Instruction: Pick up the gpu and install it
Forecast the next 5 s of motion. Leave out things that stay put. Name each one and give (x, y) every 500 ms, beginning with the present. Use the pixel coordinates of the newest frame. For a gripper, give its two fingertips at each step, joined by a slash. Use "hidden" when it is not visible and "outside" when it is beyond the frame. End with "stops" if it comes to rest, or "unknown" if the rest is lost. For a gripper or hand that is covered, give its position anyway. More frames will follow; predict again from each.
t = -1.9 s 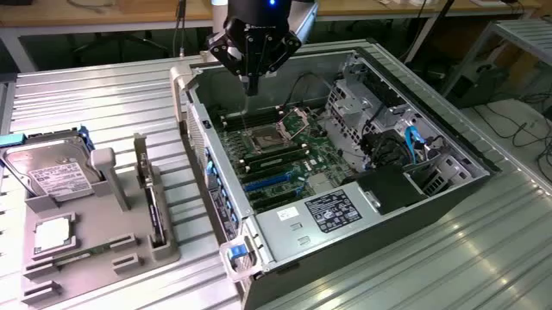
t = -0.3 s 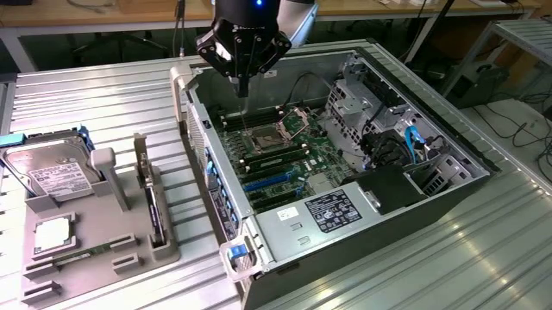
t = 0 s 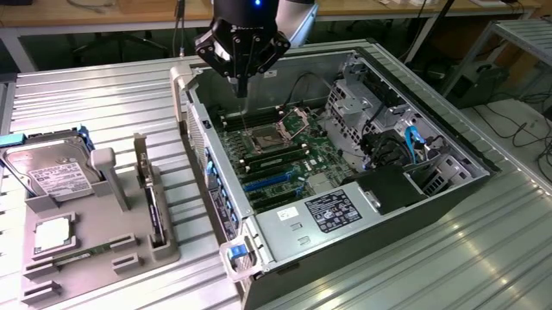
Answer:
gripper: (241, 93)/(240, 93) (238, 94)/(238, 94) (235, 94)/(234, 95) (232, 95)/(232, 95) (230, 95)/(230, 95) (229, 96)/(228, 96) (227, 96)/(227, 96) (226, 96)/(226, 96) (224, 97)/(224, 97) (222, 97)/(221, 97) (220, 98)/(219, 98)

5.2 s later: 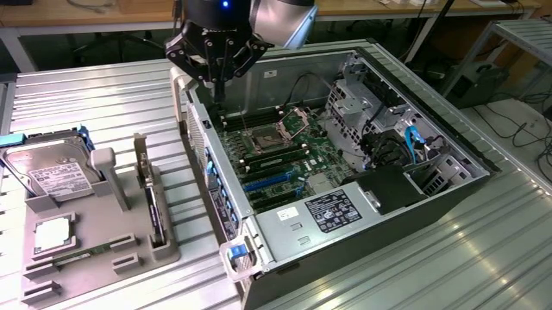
gripper: (219, 98)/(218, 98) (217, 98)/(217, 98) (215, 99)/(215, 99) (213, 99)/(213, 99) (212, 99)/(212, 99) (211, 100)/(210, 100) (210, 100)/(209, 100) (207, 101)/(207, 101) (205, 102)/(204, 102) (202, 103)/(201, 103) (199, 104)/(199, 104)

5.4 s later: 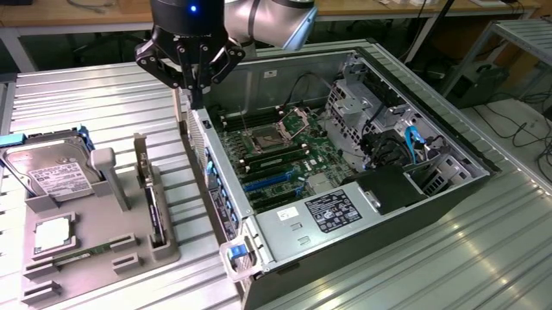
gripper: (197, 105)/(197, 105) (195, 106)/(195, 106) (193, 107)/(192, 107) (190, 109)/(190, 109) (188, 110)/(188, 110) (186, 111)/(186, 111) (184, 112)/(184, 113) (182, 114)/(181, 114) (180, 115)/(179, 115) (177, 117)/(177, 117) (174, 120)/(173, 120)

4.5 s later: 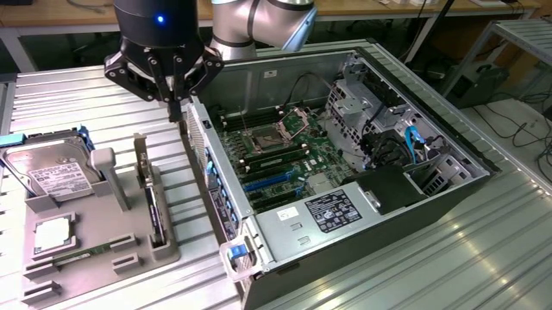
gripper: (177, 117)/(177, 117) (174, 120)/(173, 120) (169, 122)/(169, 122) (158, 125)/(157, 125) (149, 128)/(149, 128) (138, 132)/(137, 132) (127, 136)/(127, 136) (119, 139)/(119, 139) stops

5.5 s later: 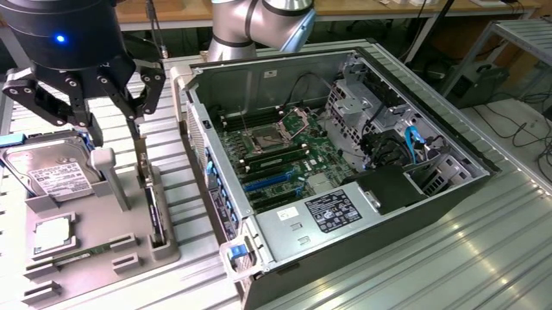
gripper: (131, 137)/(106, 141) (140, 134)/(95, 141) (143, 136)/(94, 146) (144, 141)/(96, 152) (144, 142)/(96, 153) (145, 143)/(97, 154) (145, 145)/(98, 156) (146, 148)/(99, 159) (147, 151)/(101, 162) (148, 153)/(102, 164) (148, 155)/(103, 166)

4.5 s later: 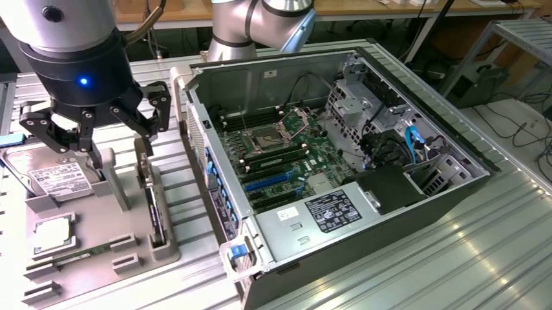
gripper: (148, 153)/(102, 164) (148, 155)/(103, 166) (149, 157)/(104, 168) (149, 160)/(105, 171) (149, 162)/(105, 173) (150, 164)/(106, 175) (151, 166)/(107, 177) (151, 169)/(108, 180) (153, 172)/(111, 184) (156, 174)/(114, 185) (157, 177)/(117, 188)

